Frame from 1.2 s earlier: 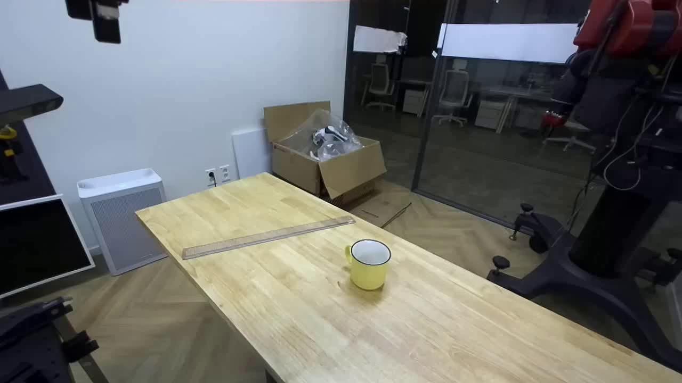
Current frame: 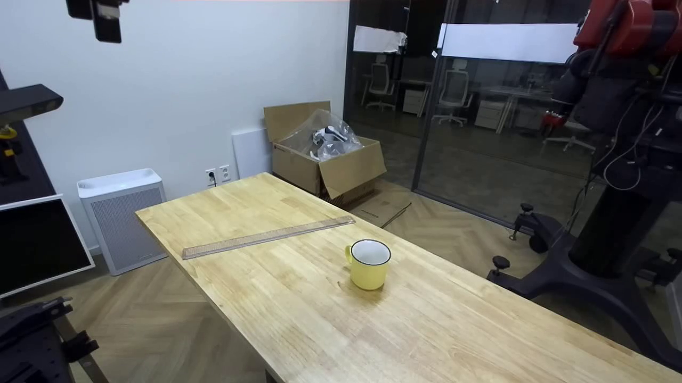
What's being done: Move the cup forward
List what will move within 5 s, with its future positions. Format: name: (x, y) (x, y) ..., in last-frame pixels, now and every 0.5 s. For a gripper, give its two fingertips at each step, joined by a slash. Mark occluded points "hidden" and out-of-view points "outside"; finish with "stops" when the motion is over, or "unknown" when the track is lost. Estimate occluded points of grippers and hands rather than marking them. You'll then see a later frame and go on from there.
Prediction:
gripper: (110, 37)/(84, 15) (214, 66)/(191, 42) (314, 121)/(293, 102) (339, 154)/(318, 139) (354, 179)/(332, 163) (355, 180)/(334, 162) (383, 200)/(364, 182) (384, 235)/(369, 216) (377, 247)/(364, 227) (375, 253)/(363, 233) (372, 260)/(360, 239)

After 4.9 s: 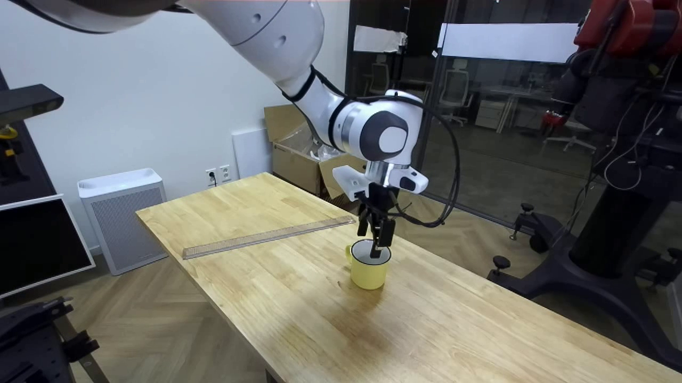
yellow mug: (369, 265) (369, 265) (369, 265) (369, 265) (369, 266) (368, 271) (351, 279) (333, 287) (315, 294) (299, 299) (297, 301)
gripper: (374, 256)/(362, 236) (372, 262)/(359, 241) (374, 261)/(361, 241) (375, 259)/(361, 240) (371, 258)/(364, 249) (364, 256)/(362, 254) (352, 265)/(351, 263) (327, 274)/(326, 272) (310, 278)/(310, 275) (299, 281)/(299, 279) (294, 287)/(295, 281)

